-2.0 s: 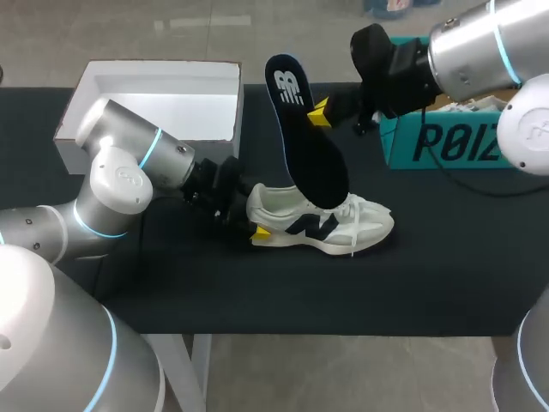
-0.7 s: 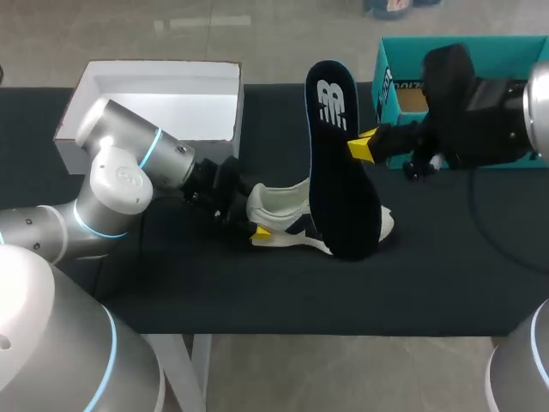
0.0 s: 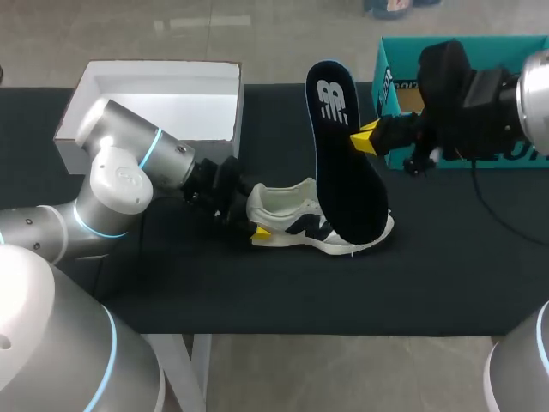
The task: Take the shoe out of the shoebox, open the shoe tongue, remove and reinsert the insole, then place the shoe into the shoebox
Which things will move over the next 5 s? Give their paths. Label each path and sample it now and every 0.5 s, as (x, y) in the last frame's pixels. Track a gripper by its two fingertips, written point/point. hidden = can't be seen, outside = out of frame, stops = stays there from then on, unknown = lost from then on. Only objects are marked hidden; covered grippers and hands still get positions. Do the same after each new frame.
black and blue insole: (345, 155) (333, 151) (325, 148) stops
robot's left gripper: (271, 211)/(268, 236) (271, 211)/(268, 236) (271, 211)/(268, 236) (268, 208)/(269, 237) (264, 209)/(266, 239) (257, 200)/(260, 232) (266, 183)/(262, 216) (265, 179)/(260, 211) (274, 173)/(270, 206) (300, 168)/(296, 200) (316, 189)/(313, 206)
robot's right gripper: (355, 142)/(355, 142) (337, 136)/(338, 136) (333, 134)/(333, 134) stops

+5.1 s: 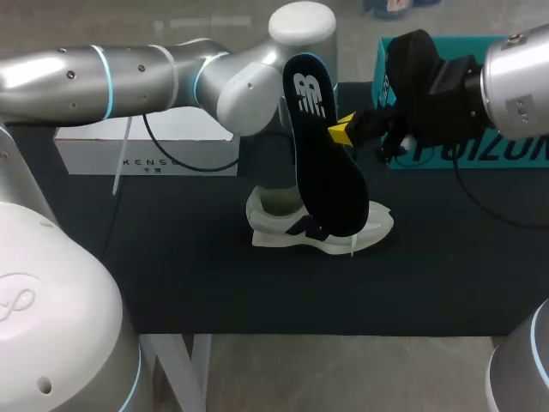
white sneaker: (319, 218) (318, 209) (315, 203) (317, 194) (319, 188) (311, 194) stops
black and blue insole: (324, 148) (324, 148) (324, 148) (324, 148) (324, 148) (324, 148) (324, 148) (324, 148) (335, 129) (348, 79) (365, 55)
robot's left gripper: (315, 192)/(314, 203) (312, 195)/(311, 196) (315, 185)/(314, 186) (320, 176)/(319, 176) (324, 178)/(323, 178) (333, 189)/(325, 187) (361, 154)/(323, 155) (349, 110)/(307, 120) (349, 76)/(311, 96) (348, 78)/(313, 103) (340, 70)/(306, 96)
robot's right gripper: (332, 134)/(332, 134) (332, 134)/(332, 134) (332, 134)/(332, 134) (332, 134)/(332, 134) (332, 134)/(332, 134) (332, 134)/(332, 134) (332, 134)/(332, 134) (332, 134)/(332, 134) (333, 132)/(333, 132) (376, 46)/(376, 46) (385, 20)/(386, 21)

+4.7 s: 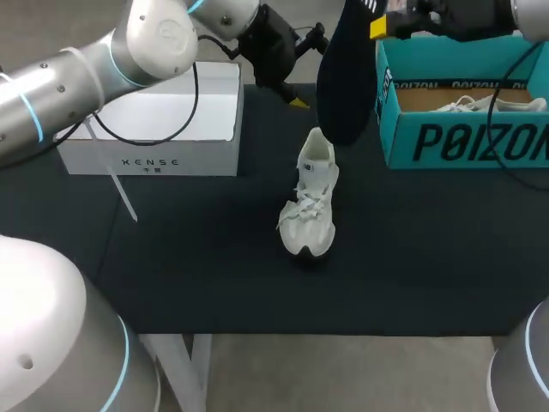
black and blue insole: (351, 61) (372, 52) (374, 58) (360, 61) (342, 65) (328, 76) (328, 78) (332, 79) (334, 78) (329, 75) (328, 75)
robot's left gripper: (344, 77)/(310, 103) (333, 66)/(302, 93) (326, 56)/(302, 84) (319, 61)/(300, 88) (315, 48)/(303, 83) (324, 48)/(317, 87) (328, 66)/(323, 87) (330, 78)/(329, 80) (332, 76)/(331, 78) (325, 74)/(325, 77) (325, 72)/(325, 74)
robot's right gripper: (372, 32)/(372, 33) (402, 22)/(402, 23) (397, 42)/(398, 42) (380, 35)/(380, 36) (359, 44)/(359, 45) (340, 50)/(340, 50) (347, 49)/(347, 50) (348, 46)/(351, 52) (362, 24)/(378, 60) (372, 28)/(385, 70) (371, 35)/(386, 76)

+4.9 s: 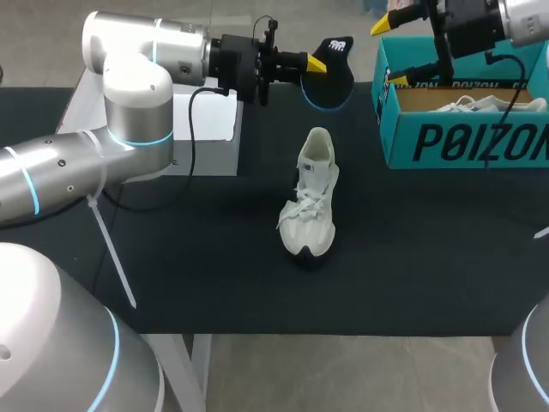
black and blue insole: (328, 76) (329, 71) (333, 61) (334, 61) (334, 61) (333, 56) (332, 57) (336, 67) (339, 78) (342, 84) (345, 87)
robot's left gripper: (325, 72)/(325, 74) (325, 72)/(325, 74) (328, 62)/(328, 65) (329, 61)/(329, 63) (329, 61)/(329, 63) (328, 53)/(328, 55) (328, 51)/(328, 53) (327, 57)/(328, 57) (333, 69)/(334, 68) (335, 66)/(335, 64) (336, 73)/(336, 70)
robot's right gripper: (371, 34)/(385, 76) (369, 45)/(389, 82) (367, 48)/(388, 86) (371, 48)/(392, 86) (370, 50)/(390, 88) (371, 51)/(391, 89) (372, 53)/(392, 90) (374, 54)/(395, 92) (374, 55)/(395, 93) (375, 55)/(396, 93) (377, 47)/(400, 82)

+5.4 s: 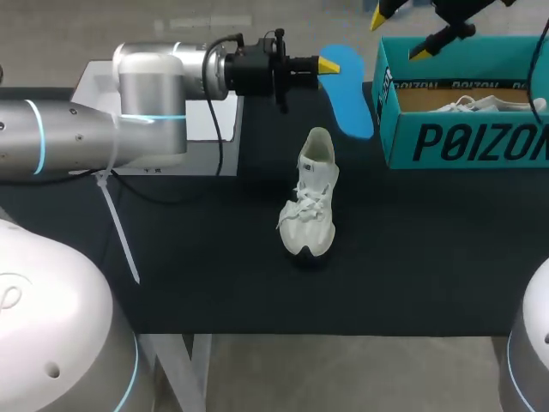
black and blue insole: (347, 89) (352, 89) (356, 90) (358, 92) (357, 92) (350, 87) (346, 89) (347, 88) (345, 85) (347, 78) (344, 63)
robot's left gripper: (339, 73)/(339, 71) (345, 65)/(345, 63) (352, 72)/(352, 70) (353, 75)/(353, 73) (352, 74)/(352, 72) (342, 65)/(342, 63) (339, 71)/(339, 68) (340, 70)/(339, 68) (339, 66)/(339, 64) (345, 63)/(345, 62) (341, 55)/(341, 55)
robot's right gripper: (371, 28)/(406, 55) (359, 30)/(406, 44) (346, 49)/(397, 54) (336, 49)/(388, 53) (338, 48)/(389, 51) (355, 35)/(403, 48) (369, 40)/(413, 58) (372, 42)/(416, 60) (375, 44)/(418, 63) (373, 28)/(413, 51) (389, 26)/(416, 60)

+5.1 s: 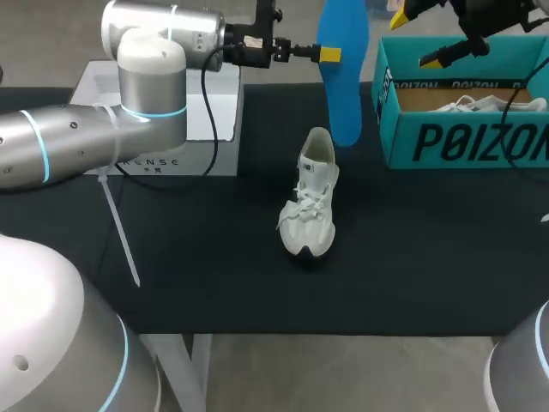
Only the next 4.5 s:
black and blue insole: (343, 59) (342, 57) (343, 53) (344, 46) (346, 56) (348, 70) (349, 71) (350, 66) (351, 61) (355, 60)
robot's left gripper: (339, 56)/(340, 56) (339, 60)/(339, 60) (341, 52)/(341, 53) (339, 57)/(339, 59) (344, 54)/(344, 56) (342, 75)/(342, 78) (340, 69)/(339, 70) (341, 65)/(340, 67) (344, 61)/(344, 63) (350, 62)/(349, 64)
robot's right gripper: (391, 28)/(416, 62) (390, 31)/(415, 66) (390, 30)/(414, 65) (395, 27)/(412, 68) (399, 23)/(412, 66) (398, 24)/(406, 67) (382, 30)/(386, 71) (370, 39)/(373, 76) (360, 49)/(363, 77) (359, 58)/(360, 72)

